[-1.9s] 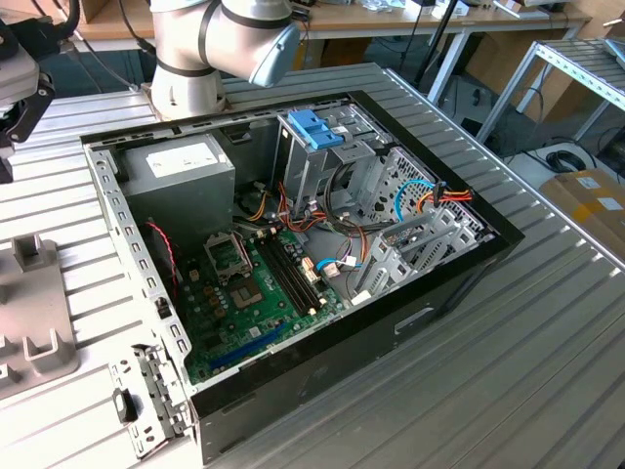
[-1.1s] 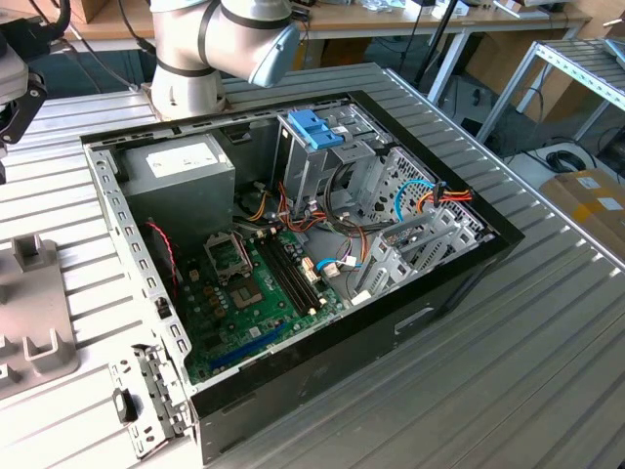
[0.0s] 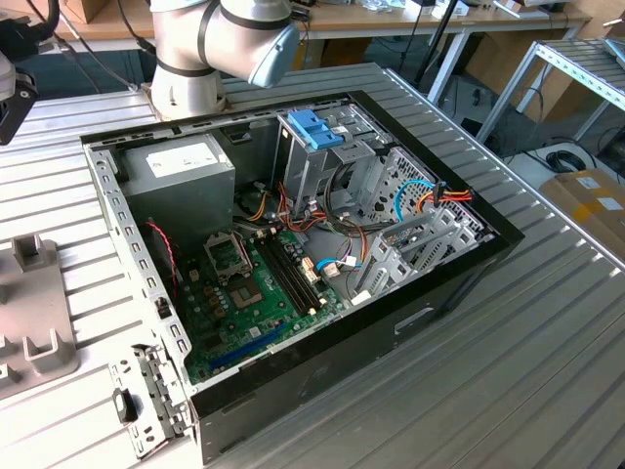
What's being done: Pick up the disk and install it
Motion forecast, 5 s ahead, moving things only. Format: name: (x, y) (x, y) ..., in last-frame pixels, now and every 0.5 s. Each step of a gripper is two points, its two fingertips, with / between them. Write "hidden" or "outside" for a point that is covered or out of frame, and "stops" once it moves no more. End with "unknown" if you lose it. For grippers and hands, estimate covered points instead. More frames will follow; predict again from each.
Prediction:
gripper: (0, 188)/(0, 188) outside outside outside outside outside outside outside outside outside outside

